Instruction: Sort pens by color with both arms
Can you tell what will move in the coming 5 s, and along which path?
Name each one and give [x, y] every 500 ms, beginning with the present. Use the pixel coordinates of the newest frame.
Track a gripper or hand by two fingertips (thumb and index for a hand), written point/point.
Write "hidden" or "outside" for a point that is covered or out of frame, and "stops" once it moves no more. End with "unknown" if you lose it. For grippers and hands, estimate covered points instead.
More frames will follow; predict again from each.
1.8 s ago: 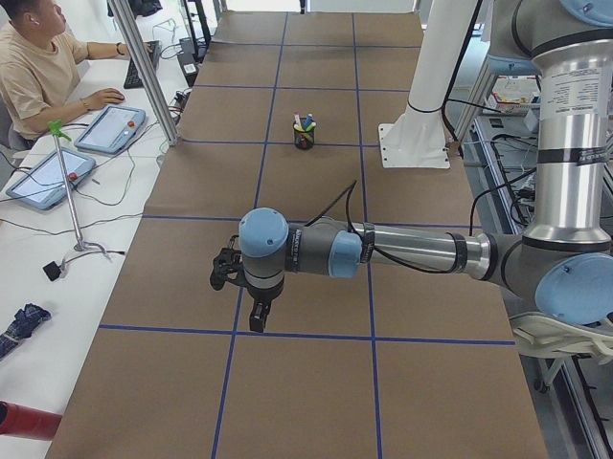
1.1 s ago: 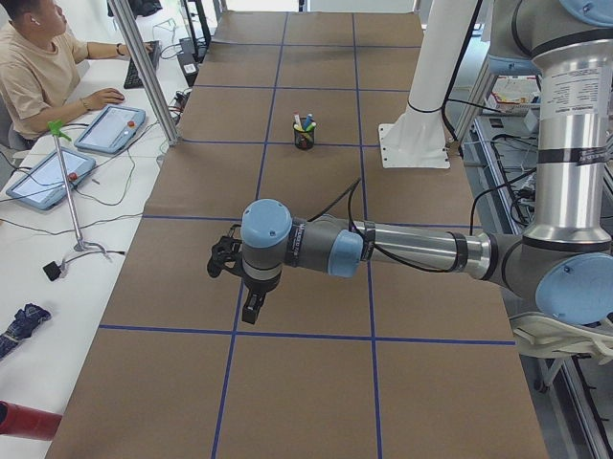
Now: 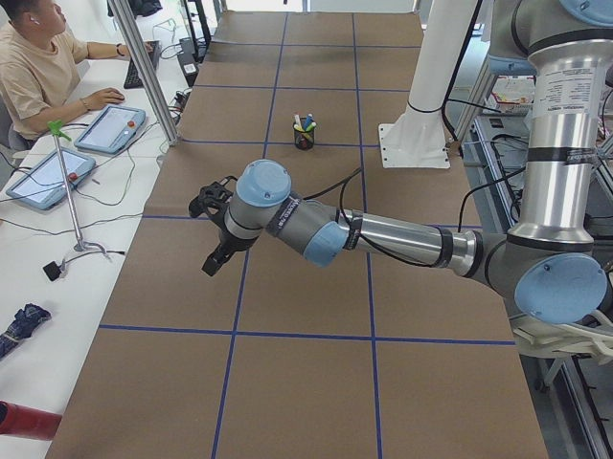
seated person's right-side hand (with wristband): [142, 54]/[152, 51] [142, 54]/[152, 51] [139, 57]/[149, 54] [130, 66]/[140, 64] [125, 73]/[135, 71] stops
robot's left gripper: [213, 269]/[237, 244] [202, 228]/[225, 204] [209, 201]/[226, 176] [224, 196]/[233, 171] [228, 194]/[237, 170] stops
robot's right gripper: [286, 6]/outside [278, 11]/[273, 4] [273, 30]/[272, 24] [279, 51]/[283, 45] [294, 71]/[298, 62] [300, 88]/[301, 77] [304, 97]/[303, 87] [306, 106]/[305, 99] [308, 116]/[306, 110] [308, 117]/[307, 112] [311, 119]/[309, 114]

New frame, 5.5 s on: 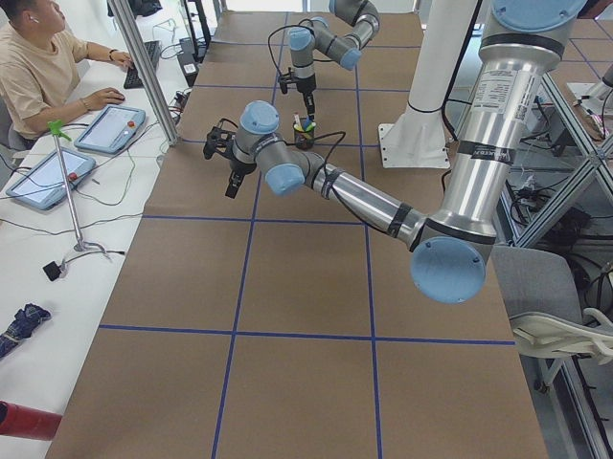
blue marker pen: [306, 129] [306, 124] [307, 120] [304, 113] [288, 102] [272, 90] [251, 101] [236, 109] hidden hidden hidden
seated person's right-side hand (with wristband): [125, 70]/[135, 67] [103, 49]/[108, 44] [81, 28]/[81, 21] [63, 12]/[60, 3] stops
robot's left gripper: [230, 194]/[239, 170] [230, 194]/[239, 170] [230, 195]/[239, 170] [230, 194]/[239, 170] [230, 194]/[239, 170] [231, 194]/[240, 170] [230, 194]/[240, 170] [230, 193]/[239, 169] [229, 192]/[238, 168] [228, 188]/[238, 164] [228, 166]/[235, 143]
robot's right gripper: [312, 120]/[310, 115] [311, 120]/[310, 116] [311, 118]/[310, 116] [315, 104]/[315, 102] [308, 86]/[307, 84] [284, 85]/[284, 82] [254, 103]/[255, 100] [247, 112]/[249, 109] [255, 122]/[256, 119] [250, 115]/[254, 105] [236, 84]/[240, 74]

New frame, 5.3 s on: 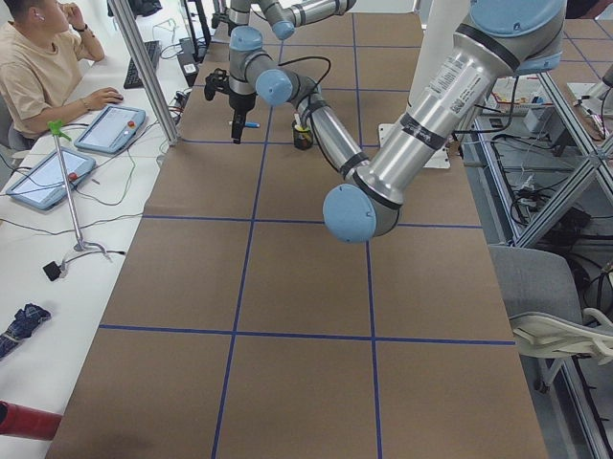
seated person's right-side hand (with wristband): [64, 16]/[58, 7] [65, 20]/[58, 10] [68, 22]/[62, 13] [72, 24]/[67, 16] [72, 36]/[70, 36] [70, 54]/[73, 65] [77, 78]/[84, 80] outside outside outside outside
second person's hand: outside [176, 445]/[192, 439] outside outside outside [63, 427]/[55, 426] [66, 423]/[55, 424] [87, 415]/[75, 401] outside outside outside
robot's left gripper: [237, 143]/[242, 124] [242, 114]/[244, 99] [259, 106]/[258, 94] [288, 111]/[287, 103] [299, 115]/[299, 108] [300, 117]/[300, 111] [299, 119]/[299, 113] stops
robot's right gripper: [232, 70]/[236, 61] [230, 51]/[232, 44] [233, 41]/[233, 34] [237, 38]/[236, 31] stops

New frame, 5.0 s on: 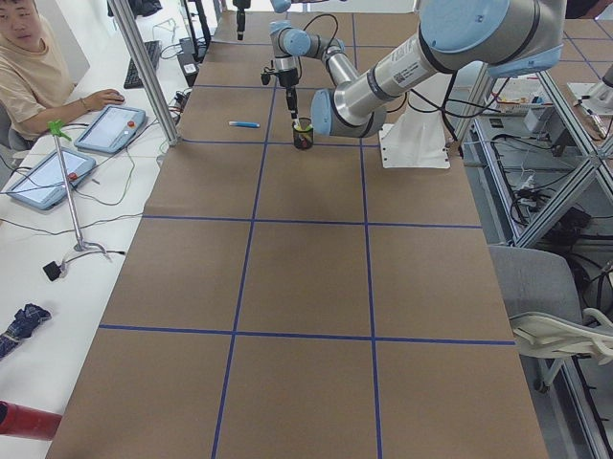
white marker with red cap: [301, 130] [301, 128] [301, 126] [301, 118] [301, 103] [285, 98] [266, 94] [242, 104] [221, 115] [220, 122] [226, 128]
second person's hand: outside outside outside outside [48, 440]/[67, 442] [52, 439]/[72, 441] [57, 437]/[78, 440] [56, 437]/[78, 438] [55, 437]/[77, 437] [55, 435]/[79, 435] [61, 438]/[82, 437]
robot's left gripper: [295, 119]/[296, 115] [295, 120]/[295, 117] [295, 119]/[296, 117] [297, 111]/[297, 109] [298, 93]/[298, 91] [289, 80]/[290, 77] [266, 83]/[267, 80] [239, 96]/[240, 93] [225, 108]/[226, 105] [225, 114]/[226, 112] [227, 116]/[228, 113]

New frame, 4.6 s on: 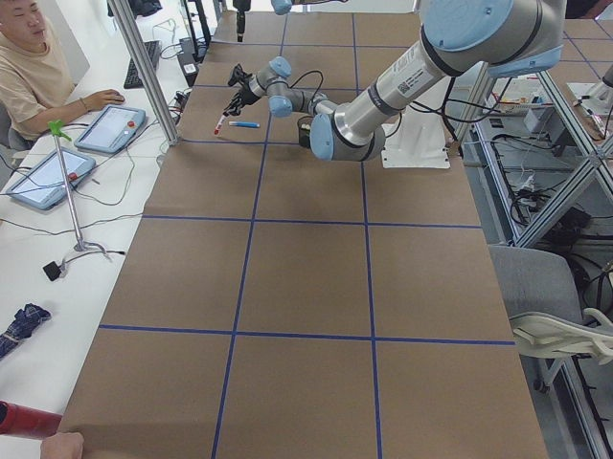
white marker with red cap: [220, 123] [228, 130] [236, 137] stops
seated person's left-side hand (mouse hand): [111, 95]/[125, 98] [111, 95]/[125, 98] [110, 94]/[123, 97] [85, 74]/[96, 77] [59, 55]/[69, 58] [42, 50]/[52, 49] [28, 48]/[37, 44] [26, 52]/[35, 47] [47, 70]/[56, 68] [67, 87]/[77, 88] [67, 87]/[77, 88]
second person's hand: [56, 435]/[80, 435] [62, 439]/[83, 438] [69, 444]/[86, 440] outside outside outside [207, 425]/[227, 401] [205, 430]/[224, 407] [207, 444]/[225, 425] [209, 457]/[226, 443] [214, 452]/[227, 437]
robot's left gripper: [225, 115]/[226, 112] [228, 116]/[230, 112] [232, 117]/[236, 105] [238, 107]/[244, 93] [255, 97]/[260, 84] [267, 100]/[272, 88] [267, 120]/[276, 106] [263, 130]/[274, 116] [244, 144]/[260, 129] [230, 150]/[248, 135] [227, 149]/[246, 134]
robot's right gripper: [240, 42]/[240, 35] [240, 43]/[240, 35] [240, 43]/[240, 35] [240, 43]/[240, 35] [242, 40]/[241, 32] [245, 36]/[245, 28] [252, 52]/[250, 42] [267, 71]/[265, 57] [278, 96]/[281, 81] [289, 112]/[296, 96] [292, 126]/[299, 113]

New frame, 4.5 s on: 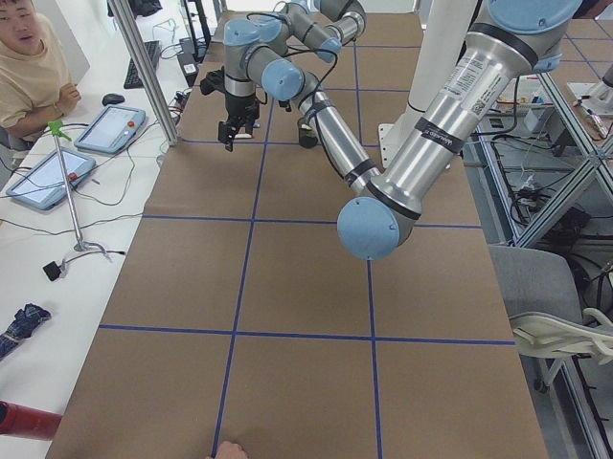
seated person's left-side hand (mouse hand): [67, 87]/[77, 88] [67, 87]/[77, 88] [68, 87]/[77, 89] [68, 88]/[78, 89] [69, 88]/[79, 90] [50, 88]/[63, 88] [30, 88]/[44, 87] [29, 93]/[44, 94] [34, 92]/[49, 93] [40, 88]/[56, 90] [47, 84]/[63, 87]
robot's right gripper: [289, 111]/[295, 95] [292, 126]/[299, 112] [299, 129]/[303, 120] [301, 130]/[305, 123] [302, 129]/[304, 124] [302, 128]/[303, 125] [301, 125]/[302, 122] [303, 118]/[304, 115] [298, 105]/[299, 102] [284, 90]/[286, 88] [260, 93]/[261, 91]

